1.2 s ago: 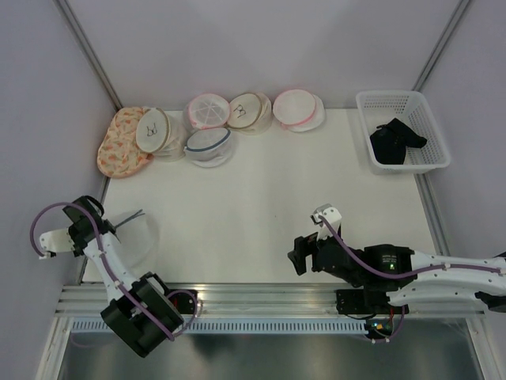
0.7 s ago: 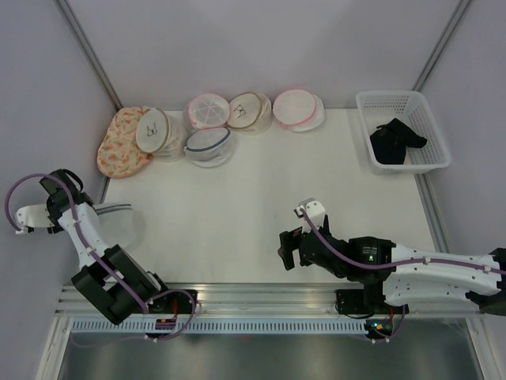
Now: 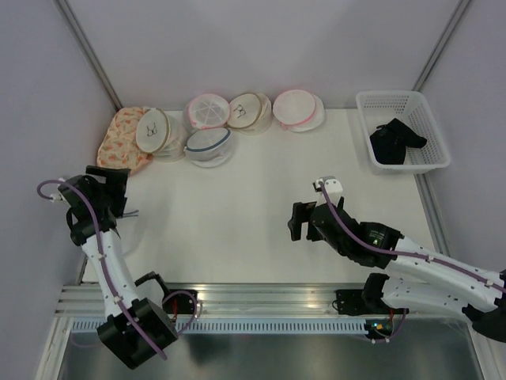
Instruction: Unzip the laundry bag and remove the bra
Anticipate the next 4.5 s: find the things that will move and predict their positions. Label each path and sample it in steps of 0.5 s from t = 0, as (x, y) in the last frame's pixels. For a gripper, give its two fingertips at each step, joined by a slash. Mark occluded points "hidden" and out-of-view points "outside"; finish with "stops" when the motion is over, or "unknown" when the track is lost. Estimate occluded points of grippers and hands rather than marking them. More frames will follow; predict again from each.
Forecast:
round blue-rimmed mesh laundry bag: (210, 147) (210, 147) (210, 147) (210, 147) (218, 151) (252, 190) (264, 217) (268, 218) (240, 171) (223, 146)
robot's left gripper: (125, 196)/(128, 171) (183, 193)/(195, 181) (179, 199)/(193, 190) (177, 208)/(192, 197) (178, 211)/(192, 199) (203, 226)/(214, 216) (236, 231)/(250, 227) (236, 222)/(251, 220) (217, 215)/(233, 212) (213, 218)/(230, 213)
robot's right gripper: (289, 223)/(316, 218) (285, 189)/(310, 189) (225, 156)/(246, 153) (206, 146)/(225, 154) (225, 148)/(225, 148) (267, 190)/(267, 190) (281, 218)/(281, 218) (284, 219)/(284, 219) (249, 170)/(249, 170) (231, 151)/(247, 157)

